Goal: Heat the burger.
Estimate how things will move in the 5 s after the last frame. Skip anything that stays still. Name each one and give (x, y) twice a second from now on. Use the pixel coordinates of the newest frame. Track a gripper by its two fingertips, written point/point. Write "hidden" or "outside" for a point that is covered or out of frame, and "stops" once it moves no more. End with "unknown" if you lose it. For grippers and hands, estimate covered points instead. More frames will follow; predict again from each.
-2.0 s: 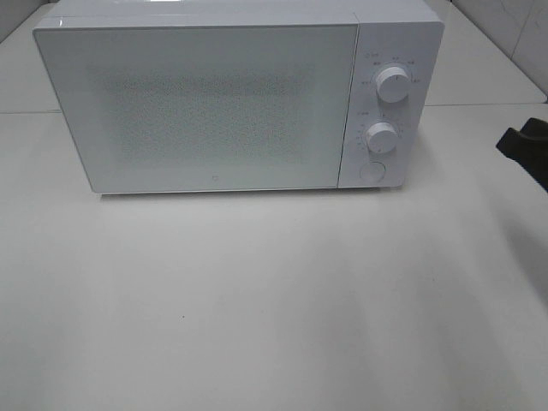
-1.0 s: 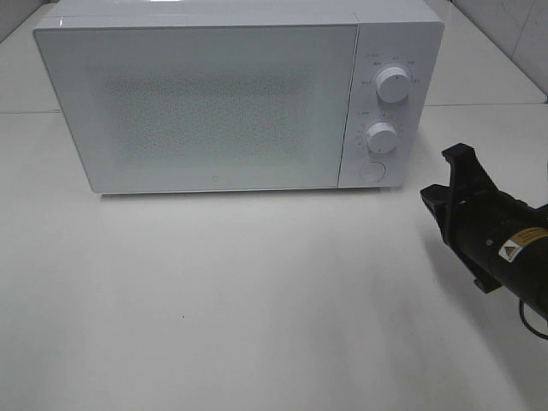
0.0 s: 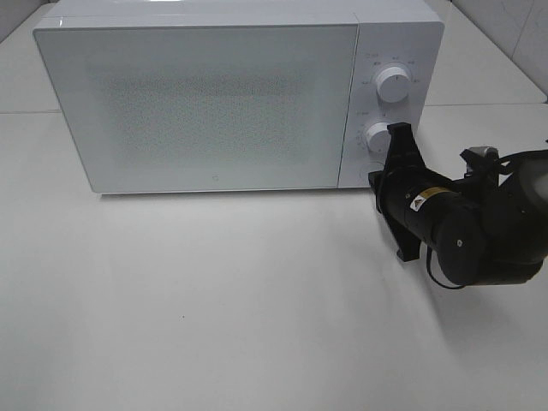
white microwave door: (204, 109) (204, 109) (204, 109) (204, 109) (204, 109) (198, 129) (159, 169) (131, 187) (126, 189) stops
right gripper: (372, 174)/(371, 180) (369, 169)/(368, 175) (365, 169)/(364, 175) (366, 167)/(365, 173) (366, 167)/(366, 173) (365, 168)/(364, 174) (365, 168)/(364, 174) (366, 168)/(365, 174) (370, 172)/(370, 178) (385, 184)/(385, 190) (387, 201)/(386, 213)

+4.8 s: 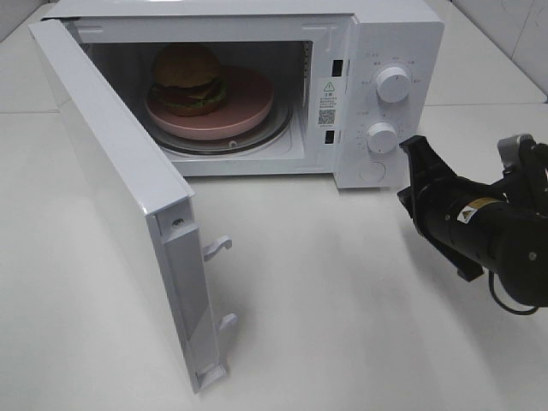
right gripper: (400, 192)/(400, 198) (367, 216)/(366, 235) (374, 212)/(355, 246) (373, 195)/(359, 278) (364, 170)/(356, 260) (296, 151)/(294, 228) (263, 131)/(262, 199) (249, 124)/(247, 190) (235, 118)/(232, 182) (221, 111)/(218, 174) (212, 106)/(208, 167)

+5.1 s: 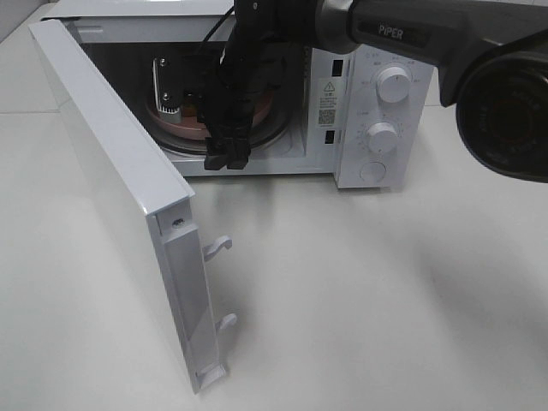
pink plate: (210, 103) (210, 103) (210, 103) (210, 103) (210, 103) (210, 103) (210, 103) (210, 103) (211, 104) (215, 107) (221, 110)
burger: (188, 80) (188, 80) (188, 80) (188, 80) (188, 80) (188, 80) (188, 80) (188, 80) (190, 82) (194, 84) (200, 87)
right gripper: (210, 105)/(206, 165) (207, 104)/(204, 164) (207, 103)/(204, 162) (211, 103)/(208, 160) (210, 105)/(207, 160) (209, 108)/(206, 161) (209, 111)/(206, 161) (210, 117)/(207, 160) (212, 129)/(210, 152) (213, 137)/(211, 147) (218, 140)/(217, 151)

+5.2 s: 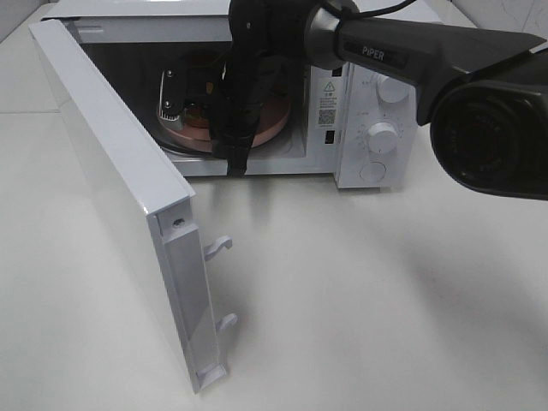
pink plate: (224, 112) (230, 119) (235, 126) (225, 112) (226, 115) (233, 118) (253, 121) (299, 128) (380, 146) (460, 164) (524, 178)
burger: (204, 89) (210, 98) (215, 105) (207, 89) (205, 90) (212, 91) (232, 90) (278, 92) (359, 107) (441, 121) (507, 133)
right gripper: (222, 142)/(220, 152) (230, 150)/(229, 161) (239, 158)/(236, 169) (240, 149)/(237, 161) (251, 155)/(249, 167) (267, 161)/(264, 173) (293, 167)/(290, 180) (330, 170)/(328, 183) outside outside outside

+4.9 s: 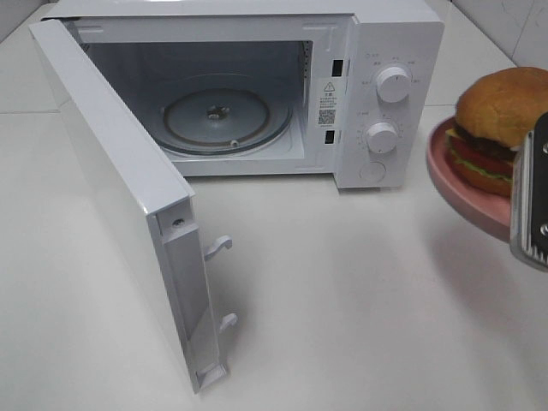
pink plate: (524, 178) hidden hidden hidden hidden hidden (546, 274) (546, 268) (546, 263) stops
right gripper: outside outside outside (524, 269)/(513, 279) (509, 276)/(496, 289) (506, 259)/(485, 282) (492, 234)/(480, 253) outside outside outside outside

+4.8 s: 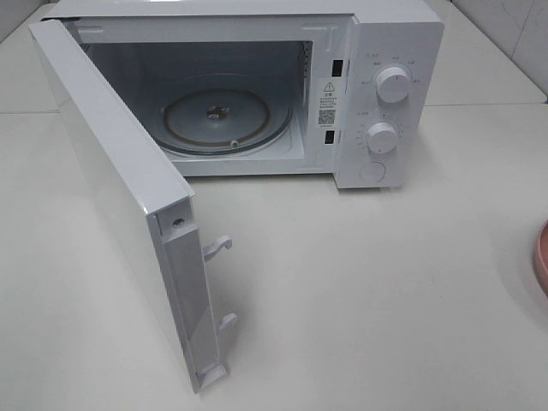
white microwave door: (126, 189) (126, 189) (126, 189) (126, 189) (126, 189) (126, 189) (126, 189) (126, 189) (126, 189) (136, 183) (160, 167)
left gripper: outside outside outside outside outside outside outside outside outside (18, 162)/(20, 212) (59, 155)/(62, 206)

